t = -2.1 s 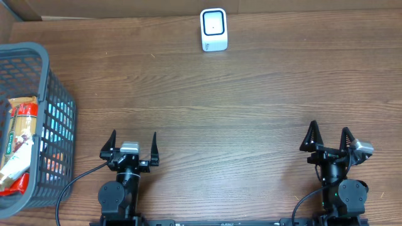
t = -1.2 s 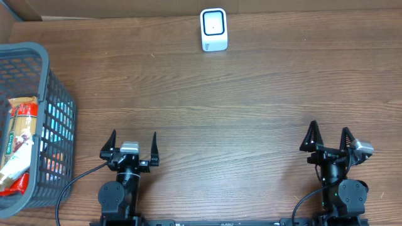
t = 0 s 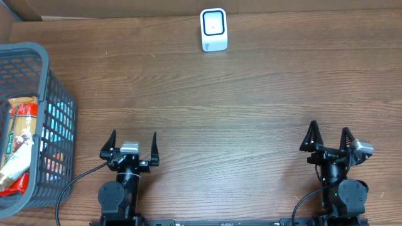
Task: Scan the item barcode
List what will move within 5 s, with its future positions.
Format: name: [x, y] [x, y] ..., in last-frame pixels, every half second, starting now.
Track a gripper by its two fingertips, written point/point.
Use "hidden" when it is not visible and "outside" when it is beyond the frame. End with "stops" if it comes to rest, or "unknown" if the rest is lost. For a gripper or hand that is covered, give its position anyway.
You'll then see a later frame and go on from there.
robot's left gripper: [116, 132]/[150, 134] [116, 132]/[150, 134] [116, 132]/[151, 134] [116, 111]/[152, 115] [118, 82]/[155, 88] [106, 46]/[148, 53] outside/[22, 56] outside outside/[25, 116] [6, 141]/[37, 132] [16, 152]/[44, 145]

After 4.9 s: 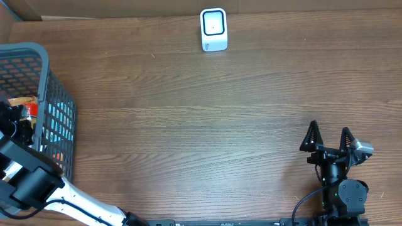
white tube with gold cap: [15, 164] [15, 162] [14, 154] hidden hidden hidden hidden hidden hidden hidden hidden
teal wipes packet: [58, 122] [58, 122] [58, 121] [58, 116] [58, 116] [58, 116] [58, 116] [58, 116] [58, 116] [58, 112] [58, 110]
robot's left gripper: [14, 150]/[43, 143] [17, 155]/[44, 147] [37, 156]/[37, 156] [38, 140]/[39, 140] [19, 121]/[30, 115] [39, 144]/[58, 136] [22, 128]/[43, 120] [15, 143]/[39, 134] [24, 148]/[47, 140] [30, 143]/[52, 136] [42, 138]/[59, 133]

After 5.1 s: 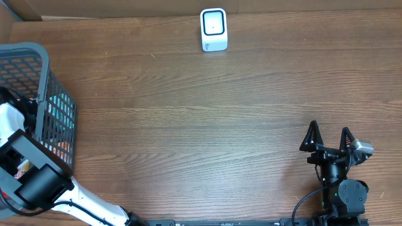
white tube with gold cap: hidden hidden [5, 112] [11, 118] [18, 126] [26, 131] [26, 133] [28, 135] [30, 126] [35, 81] [40, 35]
teal wipes packet: [58, 110] [58, 115] [26, 96] [25, 103] [30, 117] [51, 124] [53, 122] [57, 123] stops
robot's left gripper: [44, 138]/[54, 135] [47, 138]/[47, 138] [6, 105]/[7, 105] outside [15, 124]/[15, 124] [35, 144]/[36, 144] [38, 148]/[43, 145] [37, 157]/[48, 150] [42, 162]/[42, 162] outside [18, 30]/[18, 30]

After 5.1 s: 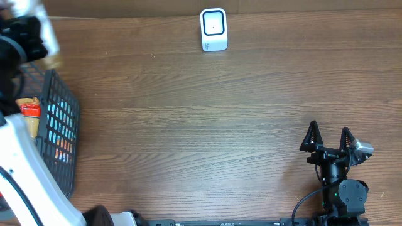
white tube with gold cap: [41, 26] [157, 44] [207, 90] [212, 106] [202, 117] [200, 119] stops
robot's left gripper: [38, 20]/[38, 20] [164, 51]/[164, 51] [199, 96]/[199, 96] [204, 112]/[205, 112] [192, 118]/[194, 118] [181, 120]/[209, 119] [96, 41]/[133, 28] outside/[25, 66] outside/[23, 82] [3, 117]/[30, 93] [37, 117]/[58, 102]

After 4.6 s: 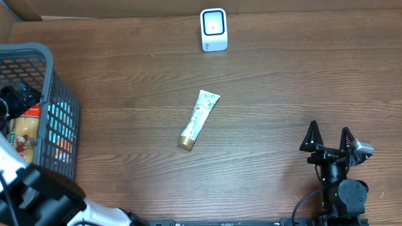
teal wipes packet: [58, 123] [58, 124] [58, 126] [58, 127] [40, 100] [41, 66] [147, 72] [213, 97] [234, 114] [240, 119] [240, 119]
robot's left gripper: [11, 116]/[36, 95] [41, 120]/[61, 104] [51, 123]/[67, 111] [59, 120]/[60, 119] [25, 99]/[25, 98] [31, 50]/[32, 49] [156, 63]/[157, 63] [221, 90]/[222, 90] [245, 113]/[246, 113] [239, 112]/[261, 119] [192, 50]/[222, 53]

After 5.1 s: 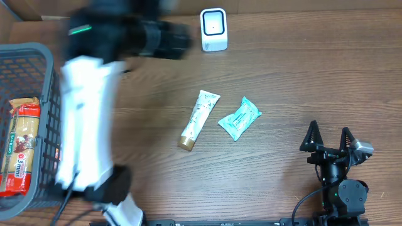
robot's left gripper: [153, 42]/[185, 42] [29, 74]/[60, 55] [13, 86]/[41, 63] outside/[12, 91] outside/[15, 119] [28, 160]/[44, 133] [31, 166]/[53, 140] [40, 171]/[62, 148] [47, 167]/[65, 148] [46, 174]/[62, 153] [53, 175]/[69, 155]

